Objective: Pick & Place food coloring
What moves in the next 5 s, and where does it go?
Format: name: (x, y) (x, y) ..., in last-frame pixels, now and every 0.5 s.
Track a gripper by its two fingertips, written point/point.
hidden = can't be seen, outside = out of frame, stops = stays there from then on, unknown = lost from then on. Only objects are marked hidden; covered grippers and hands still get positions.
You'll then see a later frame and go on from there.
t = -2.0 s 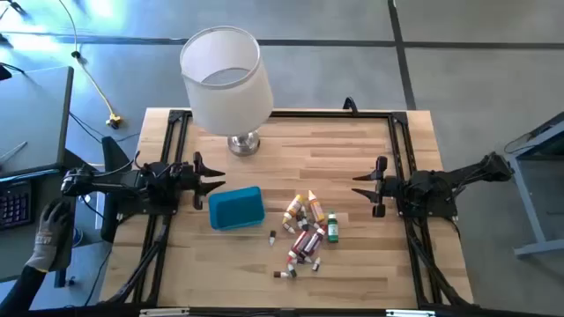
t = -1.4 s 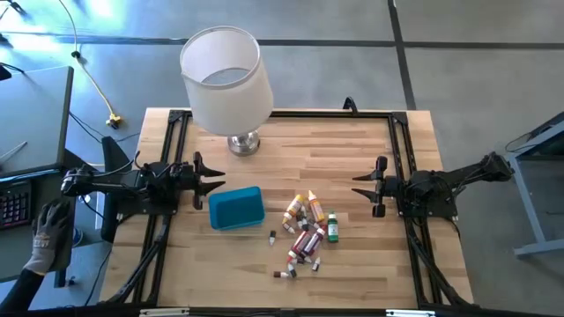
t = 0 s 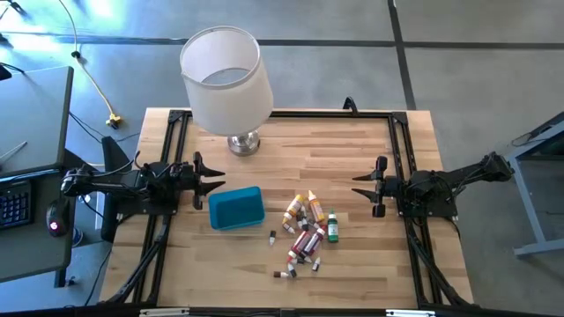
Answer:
robot's left gripper: (225, 176)/(225, 183) (225, 175)/(225, 183) (224, 175)/(224, 182) (218, 164)/(218, 172) (218, 162)/(218, 169) (213, 151)/(215, 157) (209, 145)/(210, 151) (198, 136)/(198, 141) stops
robot's right gripper: (352, 188)/(352, 179) (352, 188)/(352, 179) (352, 188)/(352, 179) (352, 188)/(352, 179) (353, 189)/(353, 180) (359, 169)/(362, 160) (358, 162)/(362, 157) (346, 175)/(348, 170) (330, 221)/(336, 217) (322, 217)/(327, 213) (327, 214)/(332, 208)

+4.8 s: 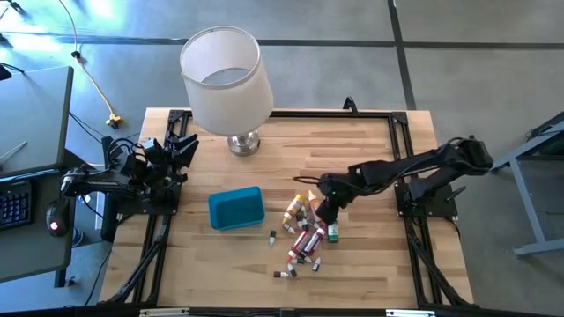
green food coloring bottle: (332, 227) (332, 227) (332, 227) (332, 227) (332, 227) (334, 228) (337, 229) (340, 232) (341, 232) stops
robot's right gripper: (321, 212)/(325, 207) (332, 212)/(339, 208) (331, 213)/(339, 209) (327, 212)/(336, 208) (328, 218)/(336, 215) (332, 219)/(340, 217) (333, 220)/(339, 219) (331, 222)/(335, 221) (329, 224)/(335, 221) (335, 226)/(342, 223) (335, 223)/(341, 220)

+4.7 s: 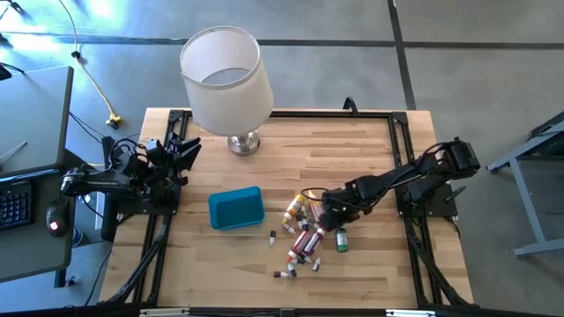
green food coloring bottle: (341, 237) (341, 237) (341, 237) (341, 237) (342, 237) (342, 238) (344, 241) (348, 243) (352, 247) (356, 248) (329, 238)
robot's right gripper: (338, 226)/(344, 222) (329, 222)/(335, 219) (331, 223)/(337, 221) (327, 207)/(331, 204) (336, 220)/(342, 218) (339, 225)/(345, 223) (337, 229)/(343, 227) (341, 234)/(346, 231) (344, 237)/(350, 234) (349, 239)/(354, 236) (323, 228)/(327, 225)

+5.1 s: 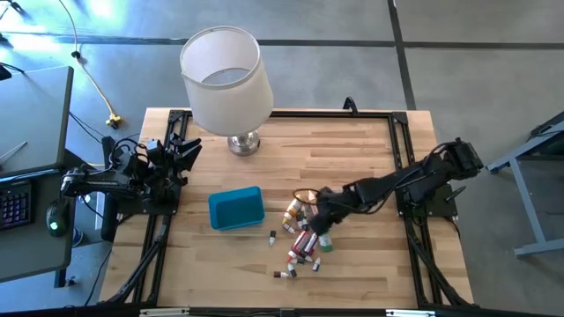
green food coloring bottle: (323, 236) (329, 230) (336, 224) (338, 222) (339, 222) (340, 223) hidden hidden (254, 194) stops
robot's right gripper: (315, 222)/(319, 220) (286, 192)/(286, 191) (318, 212)/(319, 204) (327, 228)/(327, 219) (329, 224)/(329, 216) (330, 227)/(330, 218) (329, 226)/(330, 220) (266, 196)/(269, 189) (245, 191)/(247, 184) (245, 187)/(248, 182) (245, 186)/(250, 174)

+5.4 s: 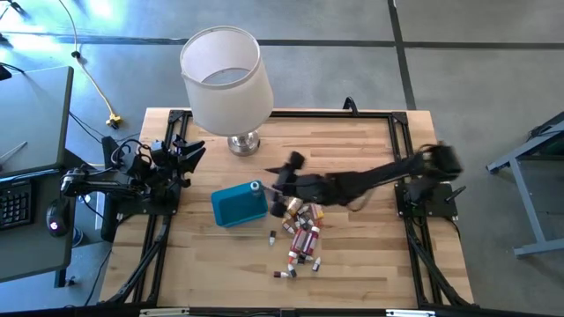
green food coloring bottle: (256, 189) (256, 189) (256, 189) (256, 189) (256, 189) (256, 189) (256, 189) (258, 187) (259, 185) (262, 183) (265, 182)
orange food coloring bottle: (316, 203) (316, 203) (316, 203) (317, 205) (322, 209) (307, 211) (261, 191) (260, 192) (259, 193) (262, 192) (268, 191)
teal plastic bin: (240, 203) (240, 203) (240, 203) (240, 203) (240, 203) (240, 203) (240, 203) (243, 202) (246, 201) (248, 199) (250, 196)
robot's right gripper: (264, 184)/(270, 170) (310, 198)/(318, 191) (312, 195)/(321, 189) (311, 201)/(319, 195) (313, 201)/(317, 197) (295, 199)/(299, 195) (249, 192)/(252, 185) (248, 191)/(251, 185) (253, 189)/(257, 183) (257, 184)/(263, 177) (259, 186)/(265, 178)

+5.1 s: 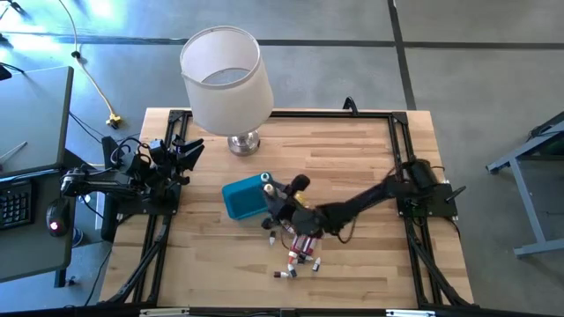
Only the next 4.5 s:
yellow food coloring bottle: (293, 208) hidden hidden hidden hidden hidden hidden (271, 196) (270, 193) (270, 191)
robot's right gripper: (264, 189)/(270, 180) (285, 229)/(284, 218) (290, 224)/(287, 215) (289, 218)/(285, 210) (290, 219)/(287, 212) (262, 216)/(260, 208) (259, 204)/(259, 196) (267, 197)/(268, 189) (264, 193)/(265, 186) (265, 191)/(268, 183)

